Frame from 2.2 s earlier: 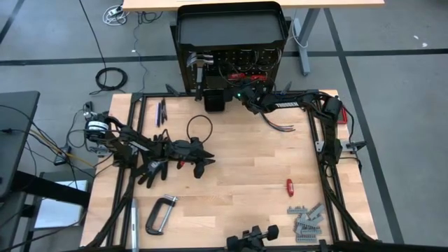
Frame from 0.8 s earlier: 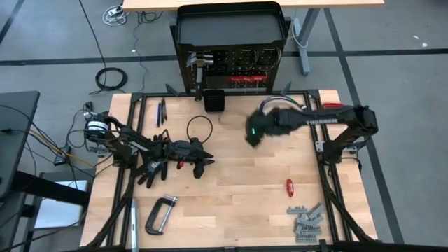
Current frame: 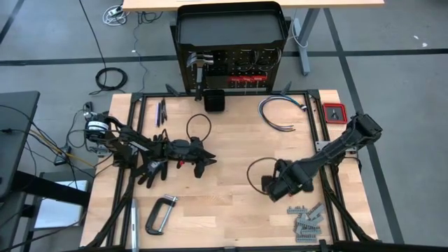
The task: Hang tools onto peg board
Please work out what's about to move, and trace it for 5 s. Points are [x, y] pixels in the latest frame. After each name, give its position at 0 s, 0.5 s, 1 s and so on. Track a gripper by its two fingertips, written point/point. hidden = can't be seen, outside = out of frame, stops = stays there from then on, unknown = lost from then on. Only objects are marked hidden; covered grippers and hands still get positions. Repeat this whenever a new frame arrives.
red T-handle hex key: hidden hidden [292, 187] hidden hidden hidden [253, 147] [243, 139] [242, 138] hidden hidden
robot's right gripper: [278, 188]/[285, 188] [274, 189]/[281, 192] [279, 185]/[286, 187] [267, 165]/[273, 165] [266, 165]/[272, 167] [267, 165]/[268, 165] [257, 147]/[257, 147] [251, 140]/[252, 140] [248, 148]/[251, 146] [249, 149]/[249, 149] [233, 122]/[233, 122]

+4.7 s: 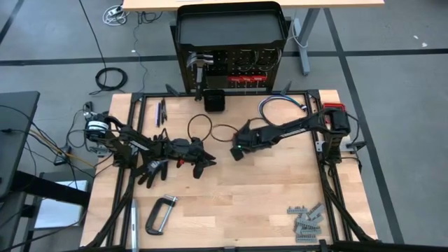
red T-handle hex key: hidden hidden [236, 89] [234, 85] [234, 83] [235, 82] [235, 82] stops
robot's right gripper: [244, 145]/[244, 145] [233, 107]/[233, 107] [228, 93]/[228, 93] [229, 87]/[229, 87] [227, 88]/[227, 88] [226, 89]/[227, 89] [227, 89]/[229, 88] [227, 91]/[233, 88] [225, 93]/[228, 92] [226, 92]/[227, 91] [227, 90]/[227, 90]

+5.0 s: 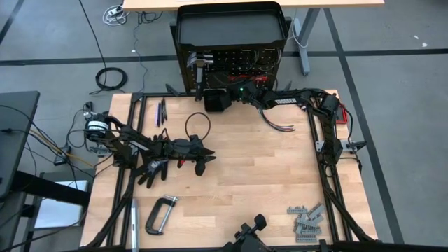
robot's right gripper: [227, 90]/[227, 90] [229, 94]/[229, 94] [230, 96]/[230, 96] [235, 100]/[235, 100] [237, 97]/[237, 97] [234, 93]/[234, 93] [233, 87]/[234, 87] [232, 86]/[232, 86] [231, 90]/[231, 90] [228, 92]/[228, 92] [225, 90]/[225, 90]

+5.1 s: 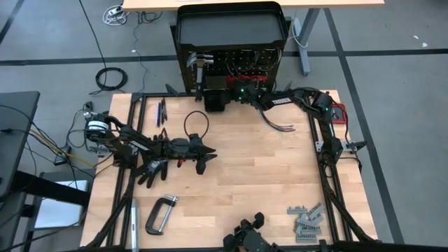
gray bit holder: [307, 222] [307, 222] [307, 222] [307, 222] [307, 222] [307, 222] hidden hidden hidden [287, 219] [287, 219]
gray bit holder: [297, 210] [297, 210] [297, 210] [297, 210] [297, 210] hidden hidden hidden hidden [277, 199] [277, 199]
robot's left gripper: [216, 151]/[217, 155] [215, 151]/[217, 155] [216, 151]/[217, 155] [216, 151]/[217, 155] [217, 153]/[218, 158] [215, 178]/[215, 183] [221, 194]/[222, 199] [230, 205]/[230, 212] [223, 192]/[224, 198] [215, 187]/[216, 192] [210, 180]/[212, 185]
robot's right gripper: [226, 90]/[226, 90] [231, 86]/[231, 86] [227, 91]/[227, 91] [241, 101]/[242, 101] [266, 164]/[267, 163] [304, 218]/[306, 208] [311, 230]/[311, 215] [296, 218]/[294, 210] [274, 197]/[272, 191] [222, 142]/[223, 136] [208, 105]/[211, 101]

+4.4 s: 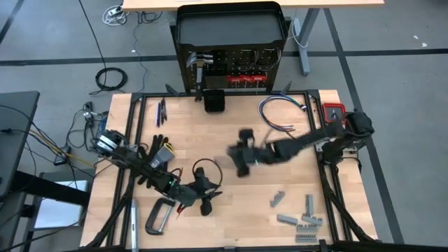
gray bit holder: [287, 219] [287, 219] [287, 219] [287, 219] [287, 219] [287, 219] [287, 219] [284, 218] [253, 195] [249, 192] [247, 190]
robot's left gripper: [220, 186]/[222, 192] [209, 182]/[211, 187] [211, 172]/[214, 177] [220, 178]/[222, 183] [229, 192]/[230, 199] [246, 191]/[247, 199] [254, 186]/[255, 193] [252, 186]/[253, 192] [241, 183]/[242, 189] [231, 197]/[232, 204] [232, 188]/[233, 194]
robot's right gripper: [229, 154]/[229, 148] [208, 110]/[211, 106] [212, 99]/[219, 93] [224, 132]/[228, 120] [280, 198]/[280, 188] [291, 220]/[293, 209] [285, 219]/[287, 206] [281, 217]/[284, 204] [249, 191]/[254, 182] [242, 193]/[246, 179] [243, 196]/[248, 184]

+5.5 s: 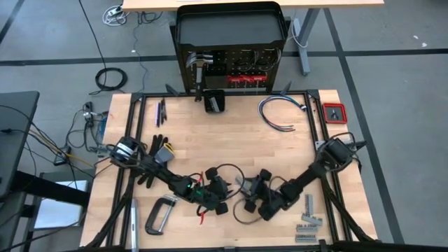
gray bit holder: [244, 184] [243, 183] [243, 183] [243, 183] [240, 172] [228, 143] [217, 113] hidden hidden [218, 104] [218, 104]
robot's left gripper: [231, 184]/[233, 190] [223, 184]/[225, 190] [226, 185]/[228, 190] [240, 192]/[241, 199] [223, 200]/[223, 208] [200, 193]/[202, 200] [190, 185]/[192, 191] [188, 183]/[190, 189] [184, 171]/[187, 177] [185, 170]/[188, 175] [196, 168]/[199, 173]
robot's right gripper: [239, 187]/[245, 176] [236, 189]/[241, 177] [240, 189]/[244, 178] [241, 187]/[243, 180] [239, 188]/[240, 182] [210, 160]/[213, 155] [206, 119]/[210, 116] [212, 105]/[217, 103] [211, 103]/[219, 101] [213, 118]/[220, 111] [230, 163]/[231, 152]

